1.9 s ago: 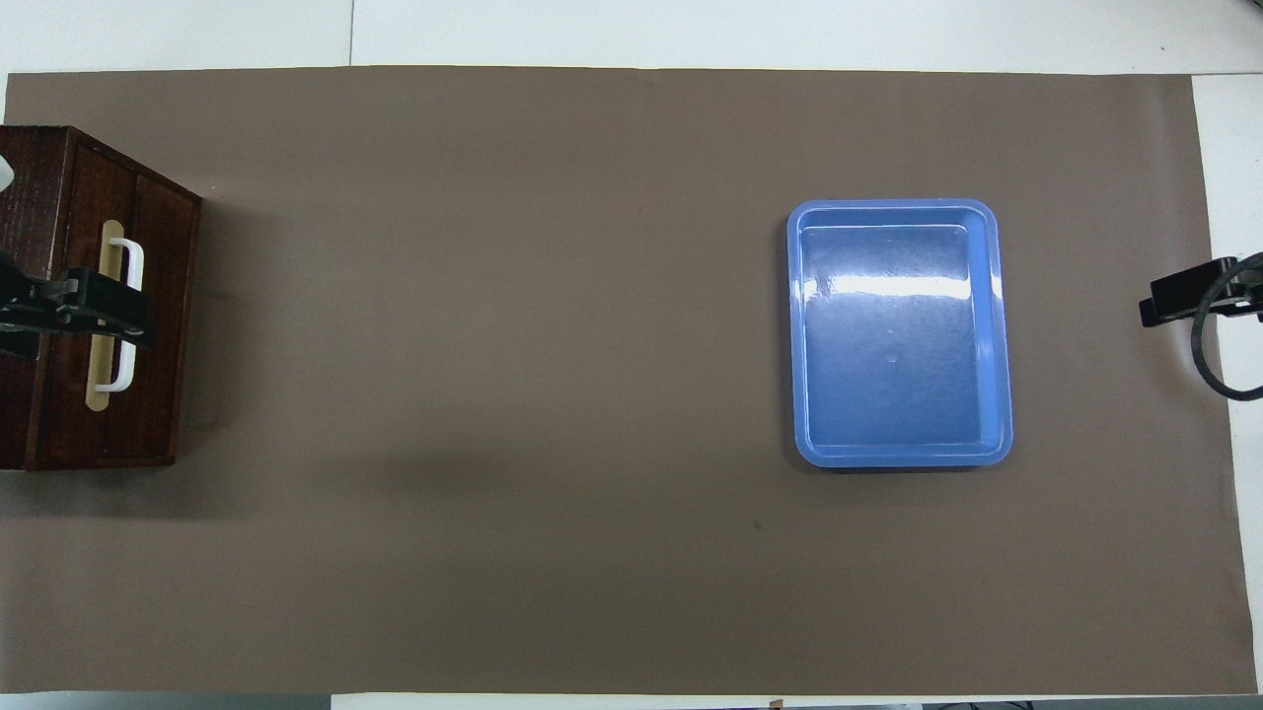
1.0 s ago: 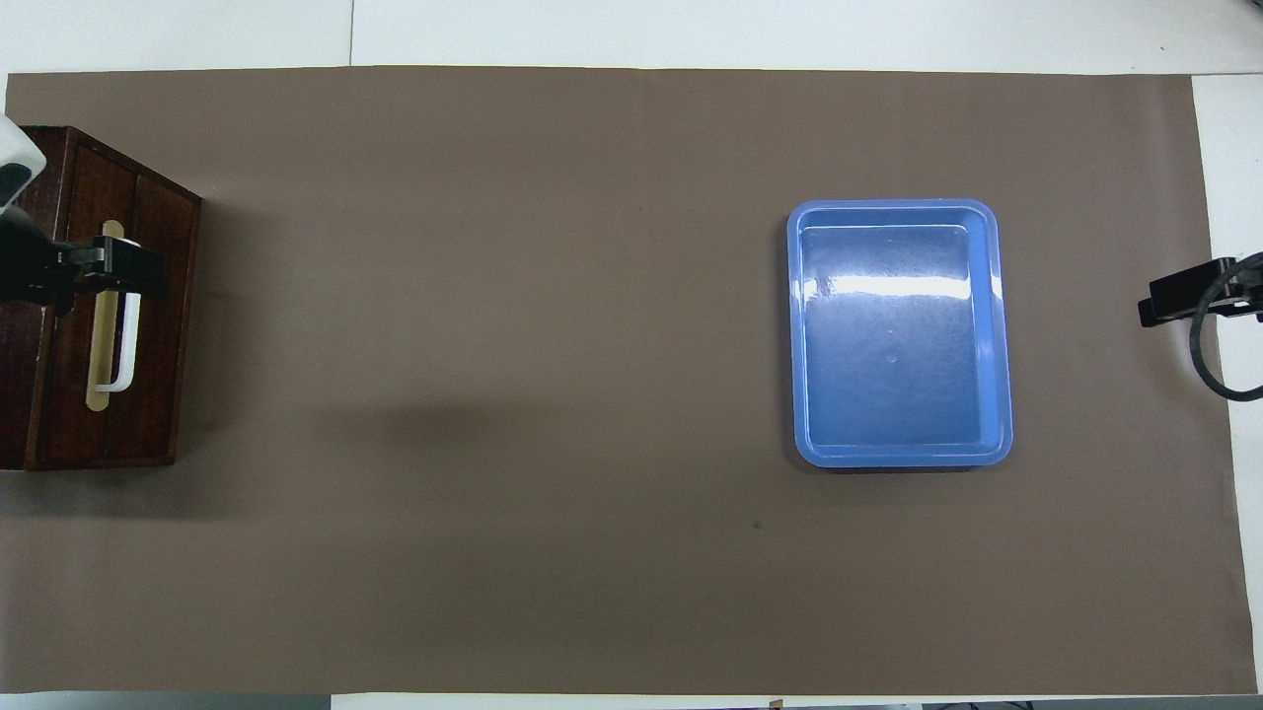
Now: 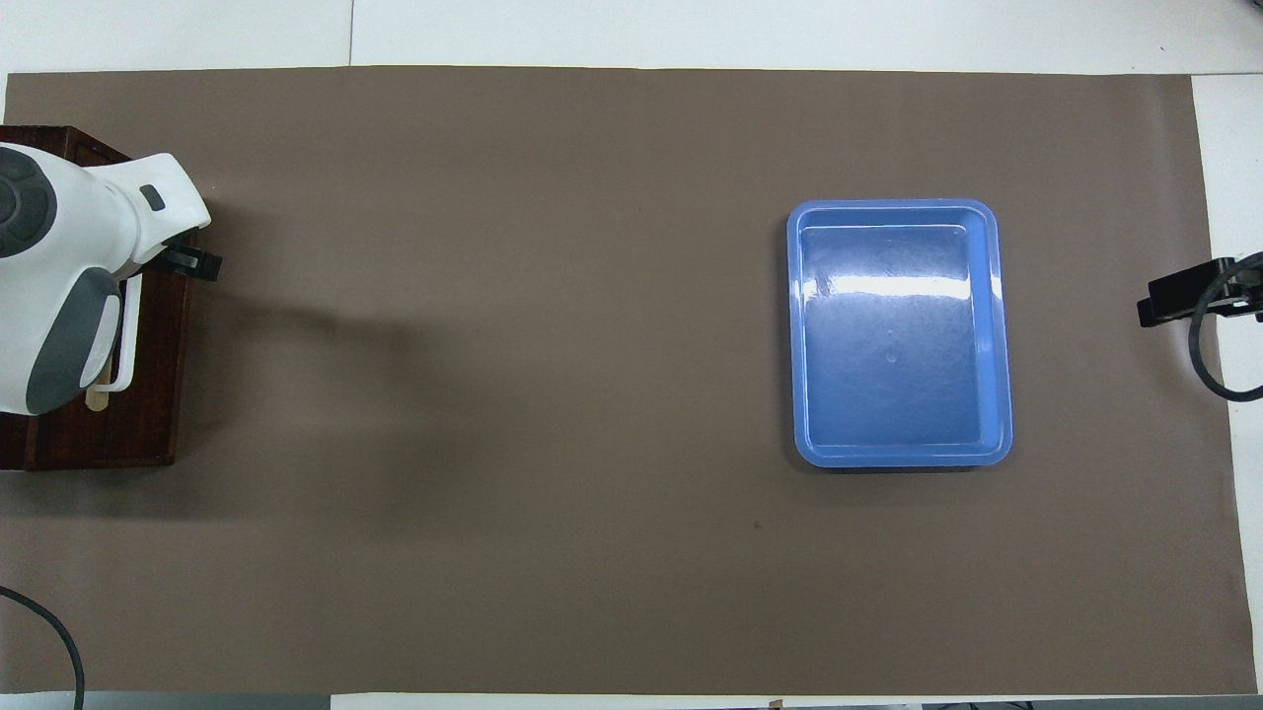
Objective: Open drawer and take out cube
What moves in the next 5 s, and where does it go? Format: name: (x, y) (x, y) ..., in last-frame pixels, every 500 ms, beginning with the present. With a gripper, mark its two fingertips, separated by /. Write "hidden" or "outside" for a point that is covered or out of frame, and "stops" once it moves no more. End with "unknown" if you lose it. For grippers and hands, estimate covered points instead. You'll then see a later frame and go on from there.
wooden drawer with white handle: (95, 310) (95, 310) (95, 310) (135, 308) (152, 308) stops
yellow cube: hidden hidden hidden hidden hidden (126, 327) (126, 327) (126, 327) (126, 327) (122, 320) (172, 282)
robot's left gripper: (194, 259)/(102, 232) (212, 292)/(126, 266) (236, 291)/(151, 269) (348, 291)/(268, 273) (327, 263)/(238, 252) (198, 225)/(103, 246) (137, 269)/(64, 328) (129, 282)/(85, 356) (124, 286)/(85, 360) (125, 295)/(105, 338) (126, 236)/(101, 285)
robot's right gripper: (1258, 308)/(1149, 313) (1258, 308)/(1149, 313) (1258, 308)/(1149, 313) (1258, 308)/(1149, 313) (1259, 308)/(1150, 313) (1261, 309)/(1152, 313) (1259, 310)/(1151, 314) (1247, 313)/(1140, 317) (1237, 317)/(1133, 321) (1236, 320)/(1131, 324) (1199, 336)/(1100, 327)

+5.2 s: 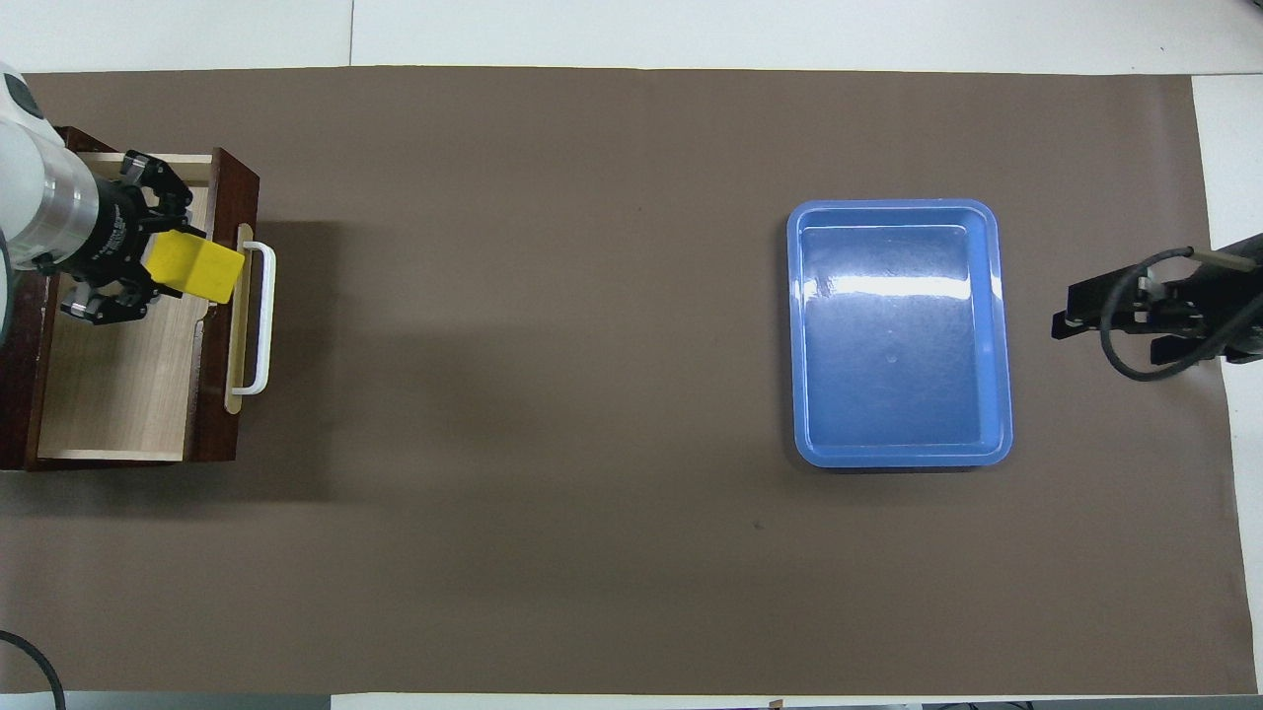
yellow cube: (195, 266) (360, 288) (569, 315) (640, 329) (649, 343) (649, 343) (649, 343) (647, 341) (643, 341) (637, 337) (656, 328)
robot's left gripper: (193, 233)/(172, 284) (414, 264)/(405, 317) (575, 295)/(577, 346) (630, 309)/(635, 358) (626, 318)/(632, 365) (627, 317)/(633, 365) (626, 316)/(631, 363) (624, 315)/(630, 362) (617, 314)/(624, 362) (615, 312)/(622, 361) (507, 278)/(506, 359)
robot's right gripper: (1157, 349)/(1063, 326) (911, 361)/(847, 298) (745, 370)/(711, 294) (684, 380)/(661, 304) (678, 370)/(656, 292) (664, 383)/(641, 306) (675, 368)/(657, 288) (661, 380)/(643, 301) (644, 364)/(635, 316) stops

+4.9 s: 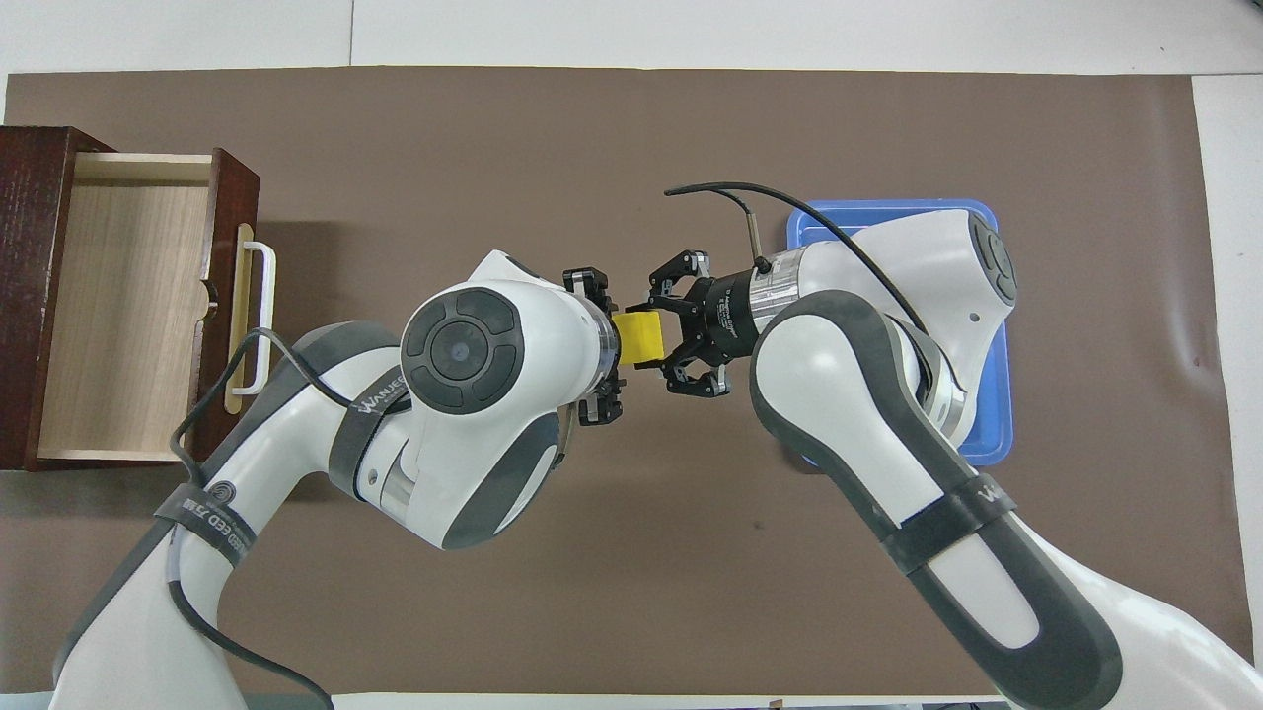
wooden drawer with white handle: (152, 308) (152, 308) (144, 308) (108, 308) (97, 309) stops
yellow cube: (637, 337) (732, 290) (844, 278) (870, 314) (854, 360) (840, 376) stops
robot's left gripper: (543, 286)/(546, 368) (336, 248)/(328, 327) (210, 237)/(194, 316) (111, 233)/(87, 311) (135, 224)/(98, 303) (172, 307)/(79, 361) (225, 343)/(125, 373) (218, 344)/(116, 368) (192, 341)/(88, 362) (162, 340)/(56, 365) (160, 340)/(54, 365)
robot's right gripper: (642, 358)/(635, 310) (734, 317)/(731, 269) (881, 313)/(878, 268) (870, 357)/(862, 315) (855, 388)/(847, 348) (839, 402)/(830, 362) (839, 406)/(828, 357) (851, 403)/(837, 334) (941, 340)/(904, 264) (1100, 294)/(1013, 271) (1217, 322)/(1110, 328)

